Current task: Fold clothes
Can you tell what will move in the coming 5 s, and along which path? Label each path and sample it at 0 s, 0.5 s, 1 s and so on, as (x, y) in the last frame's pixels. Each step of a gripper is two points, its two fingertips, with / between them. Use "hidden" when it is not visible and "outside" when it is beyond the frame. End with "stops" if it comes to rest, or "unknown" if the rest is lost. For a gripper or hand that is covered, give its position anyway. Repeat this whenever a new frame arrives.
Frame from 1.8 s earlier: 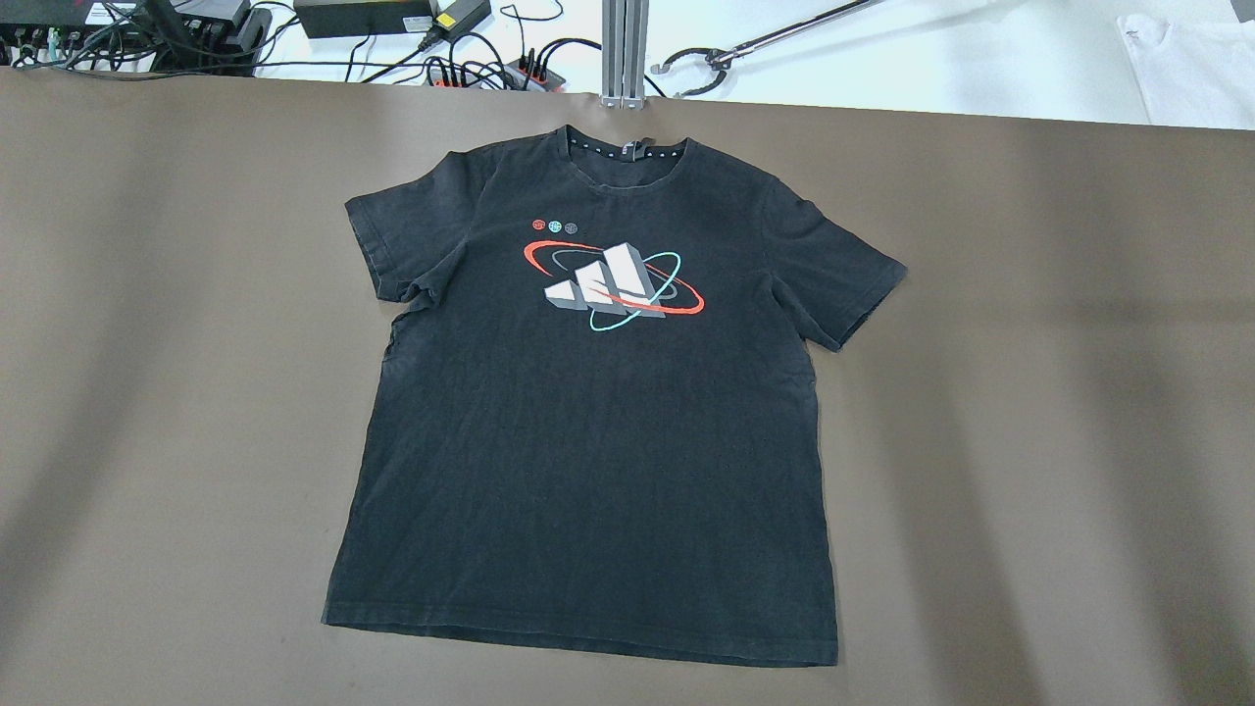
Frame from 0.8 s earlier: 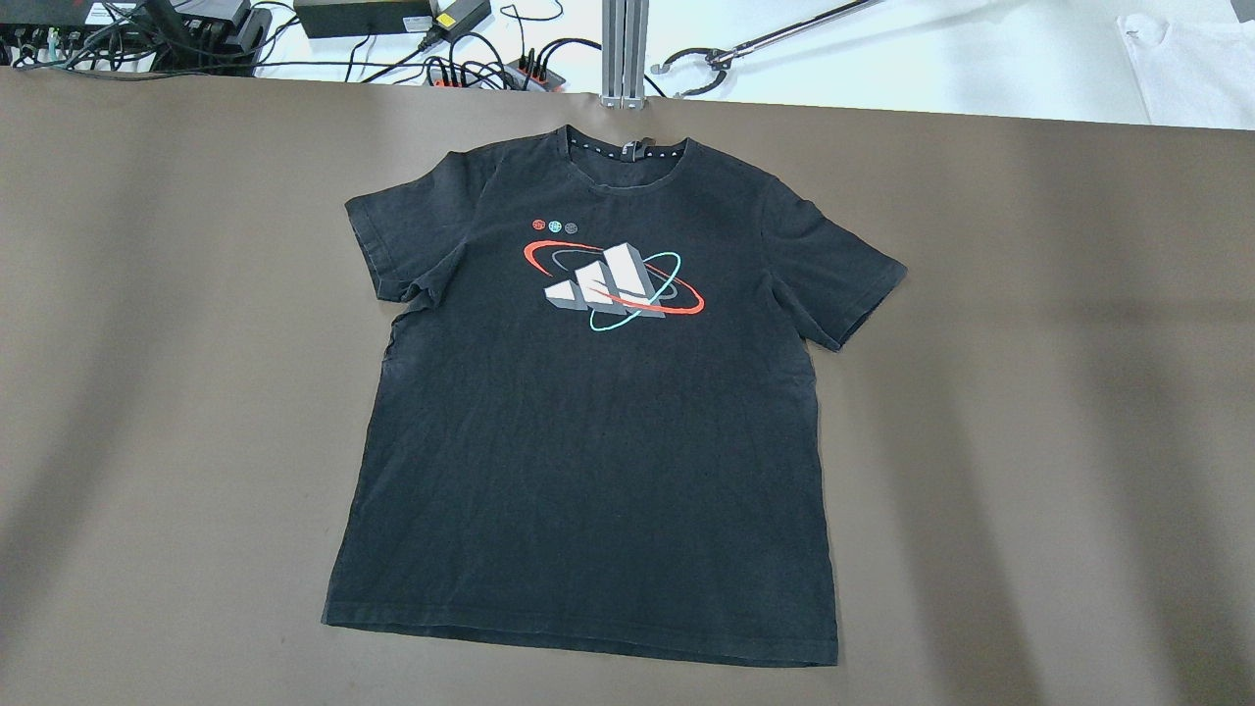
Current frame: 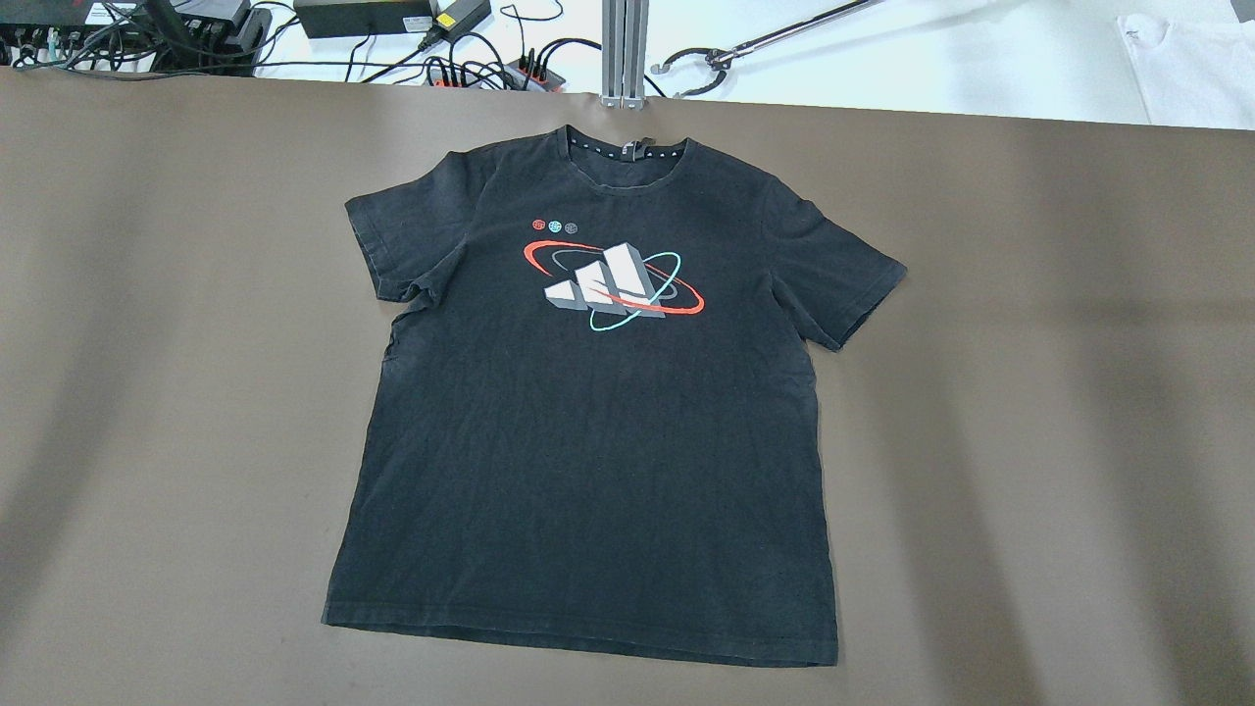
robot's left gripper: outside outside outside outside (30, 122)/(105, 136) (175, 140)/(240, 141) (267, 152)/(327, 149) (298, 154)/(358, 149) (306, 149)/(366, 144) stops
robot's right gripper: outside outside outside (1187, 250)/outside (1086, 241)/(1157, 222) (1004, 251)/(1069, 242) (935, 258)/(997, 255) (879, 262)/(938, 264) (866, 270)/(924, 273) (872, 276)/(925, 278) (891, 277)/(904, 278)

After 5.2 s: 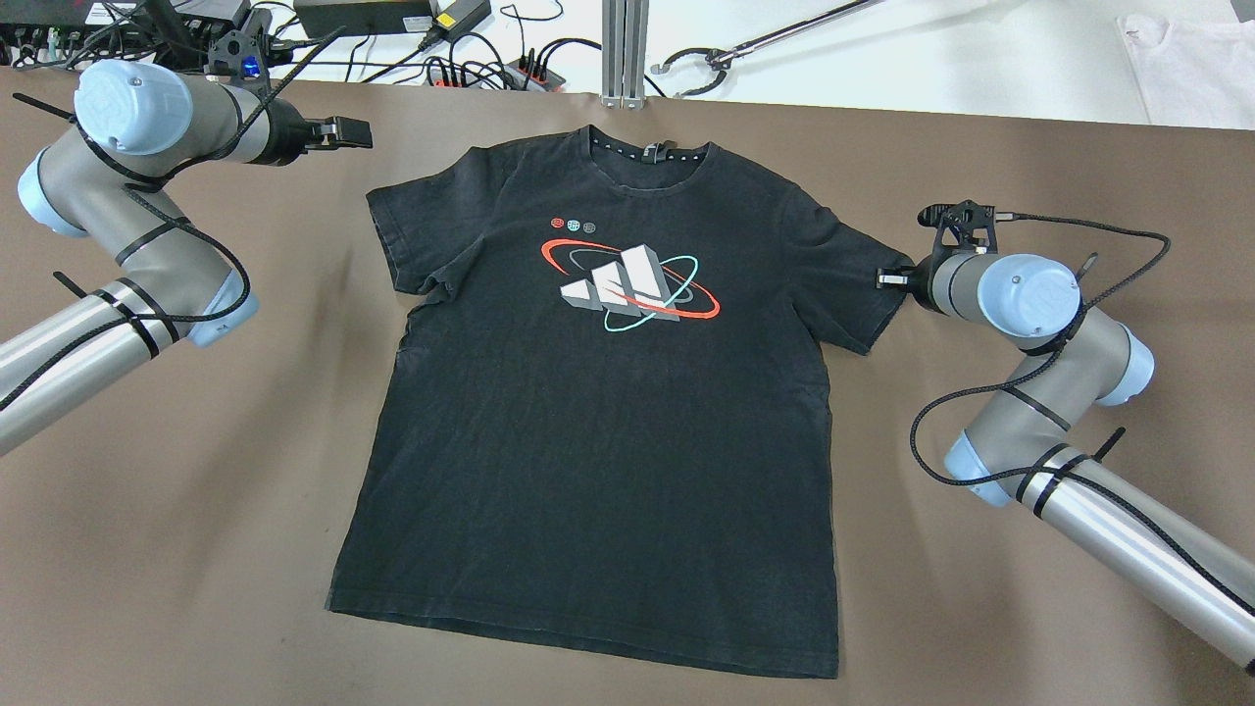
robot's left gripper: (309, 146)/(369, 141) (308, 145)/(368, 140) (308, 146)/(368, 140) (310, 148)/(370, 143) (310, 149)/(370, 143) (316, 149)/(376, 144) (325, 147)/(384, 141) (337, 170)/(397, 178) (343, 171)/(402, 182) (346, 182)/(404, 190) (349, 193)/(406, 201)
robot's right gripper: (889, 273)/(896, 273) (862, 244)/(869, 245) (806, 214)/(813, 214) (750, 225)/(757, 225) (716, 242)/(725, 242) (703, 246)/(745, 244) (713, 236)/(772, 235) (728, 232)/(787, 231) (754, 226)/(814, 226) (763, 218)/(823, 219) (761, 214)/(823, 216)

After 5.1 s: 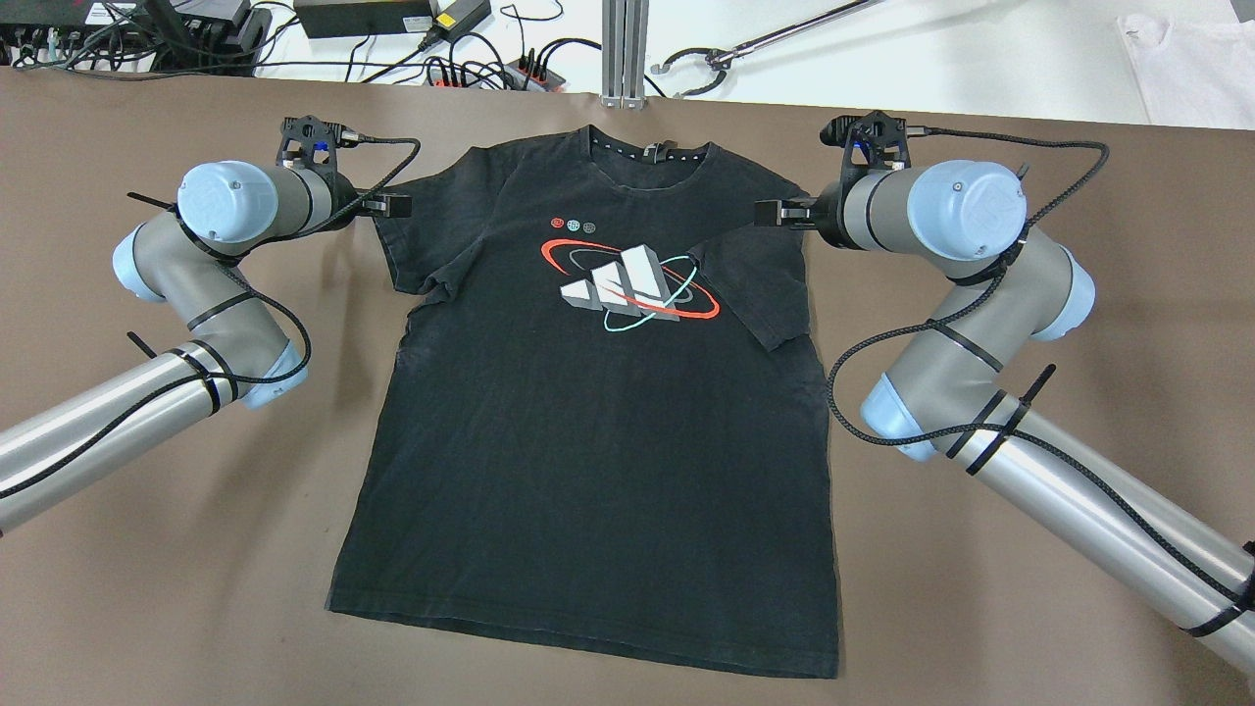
robot's left gripper: (349, 195)/(406, 203) (349, 202)/(404, 209) (359, 207)/(399, 212) (382, 205)/(389, 206) (414, 184)/(422, 185) (467, 156)/(475, 156) (504, 178)/(512, 178) (520, 182)/(528, 182) (520, 184)/(556, 182) (504, 167)/(568, 157) (452, 198)/(516, 180)
robot's right gripper: (762, 215)/(824, 216) (765, 216)/(826, 218) (765, 216)/(827, 218) (768, 218)/(829, 219) (769, 219)/(830, 220) (770, 219)/(831, 221) (773, 222)/(834, 223) (773, 222)/(834, 223) (772, 221)/(834, 223) (756, 233)/(816, 237) (756, 258)/(817, 272)

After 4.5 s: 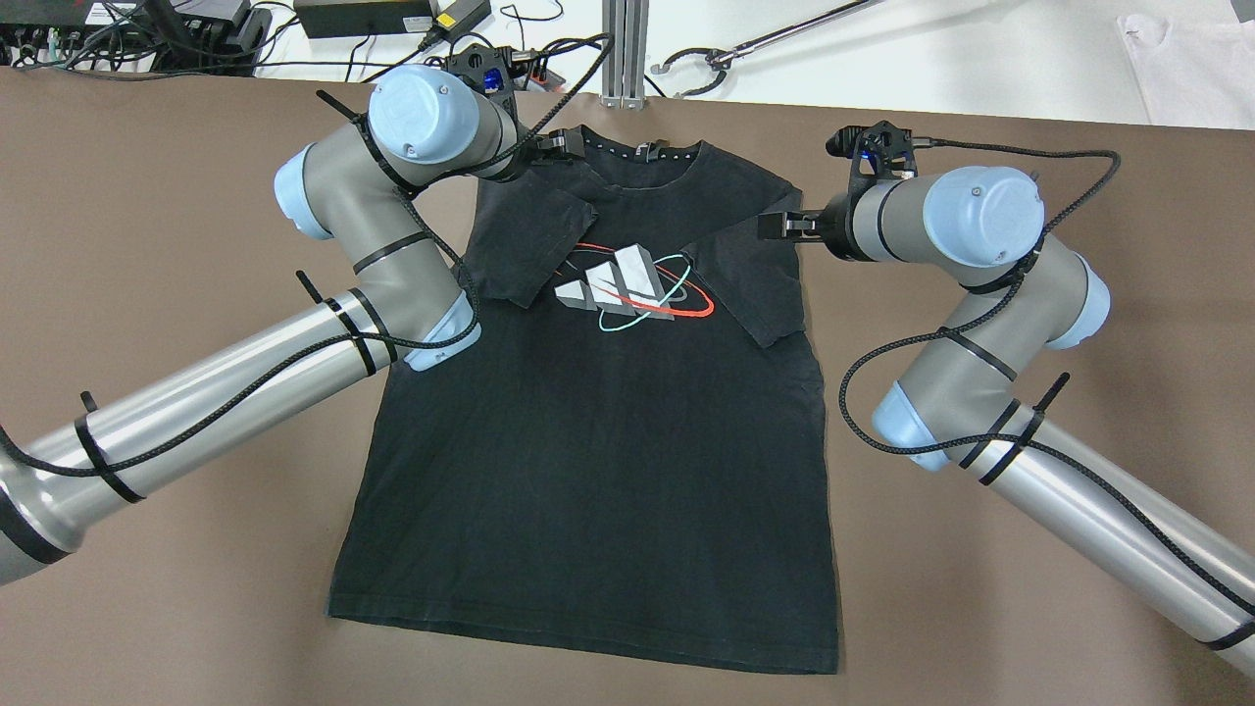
robot's left gripper: (504, 167)/(568, 157) (450, 199)/(515, 181) (391, 237)/(461, 211) (369, 266)/(438, 234) (319, 329)/(384, 291) (320, 405)/(380, 372) (324, 419)/(384, 387) stops
robot's right gripper: (755, 233)/(816, 237) (756, 258)/(817, 272) (776, 288)/(840, 312) (785, 338)/(849, 364) (734, 463)/(798, 480) (759, 499)/(816, 514) (791, 545)/(842, 556) (825, 572)/(875, 587) (806, 610)/(858, 622) (786, 633)/(839, 642) (787, 633)/(811, 637)

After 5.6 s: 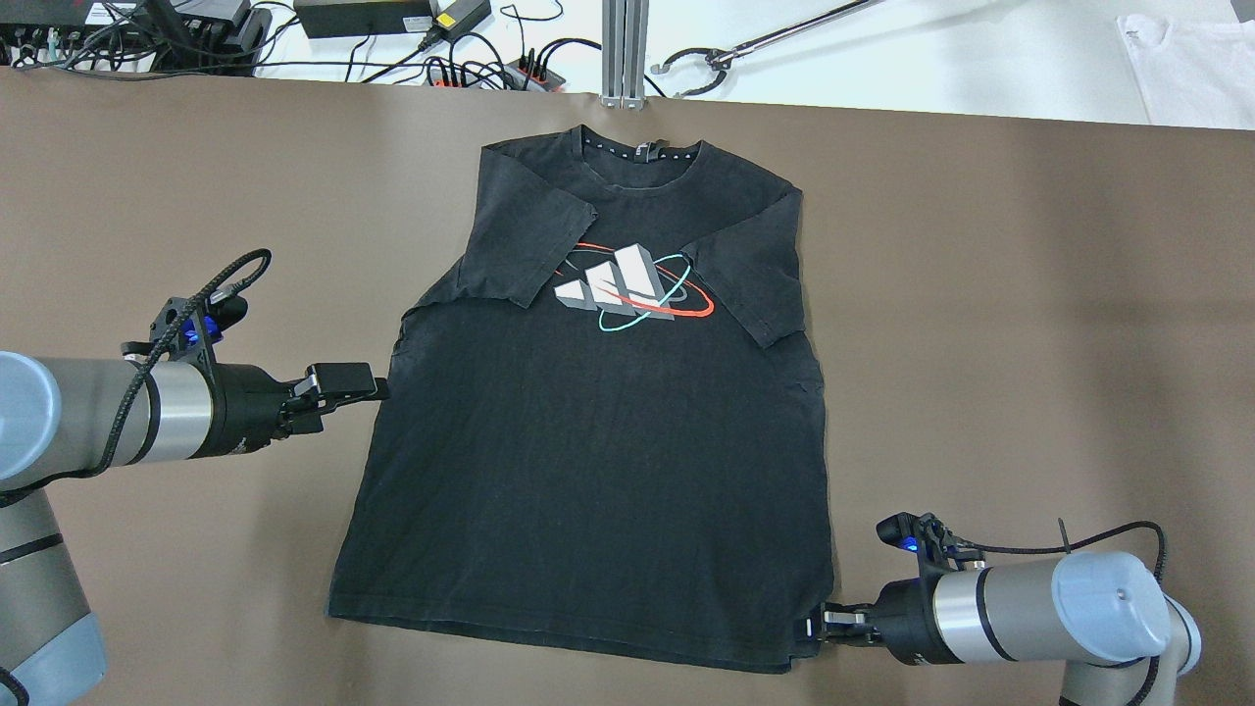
black t-shirt: (602, 418) (602, 418) (601, 417) (601, 416) (600, 416) (601, 416) (602, 416) (603, 431) (608, 476) (610, 504) (610, 493)
robot's left gripper: (326, 419)/(387, 389) (311, 446)/(369, 418) (324, 543)/(381, 524) (318, 580)/(377, 566) (322, 591)/(382, 579) (335, 589)/(390, 578) (371, 582)/(380, 580) (393, 589)/(395, 589) (415, 669)/(416, 669) outside (372, 614)/(374, 614)
robot's right gripper: (795, 627)/(796, 627) (788, 629)/(789, 629) (783, 621)/(784, 622) (782, 620)/(784, 620) (782, 619)/(783, 619) (784, 615)/(786, 615) (786, 610)/(788, 610) (798, 612)/(799, 612) (822, 702)/(823, 702) (831, 674)/(832, 674) (840, 570)/(841, 570)

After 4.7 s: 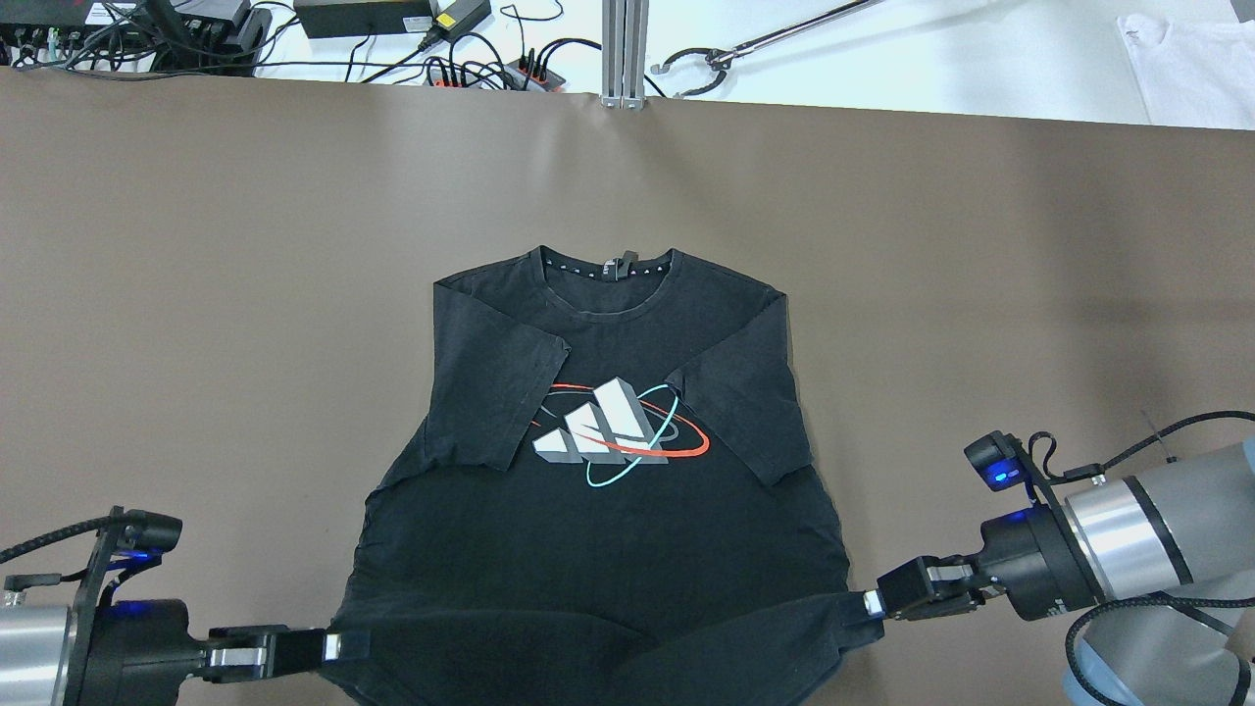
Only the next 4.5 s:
black t-shirt: (610, 508) (610, 479) (610, 441) (610, 419) (608, 404) (608, 393) stops
robot's left gripper: (369, 671)/(371, 671) (359, 553)/(361, 553) (346, 454)/(348, 454) (381, 370)/(383, 369) (384, 309)/(386, 307) (386, 277)/(388, 275) (367, 262)/(369, 261) (405, 238)/(407, 237) (415, 232)/(417, 230) (399, 238)/(430, 218)
robot's right gripper: (836, 611)/(837, 611) (847, 531)/(848, 532) (853, 437)/(854, 438) (852, 379)/(853, 379) (842, 314)/(843, 314) (865, 296)/(866, 297) (859, 278)/(860, 279) (828, 257)/(829, 258) (821, 253)/(830, 258) (808, 250)/(852, 275)

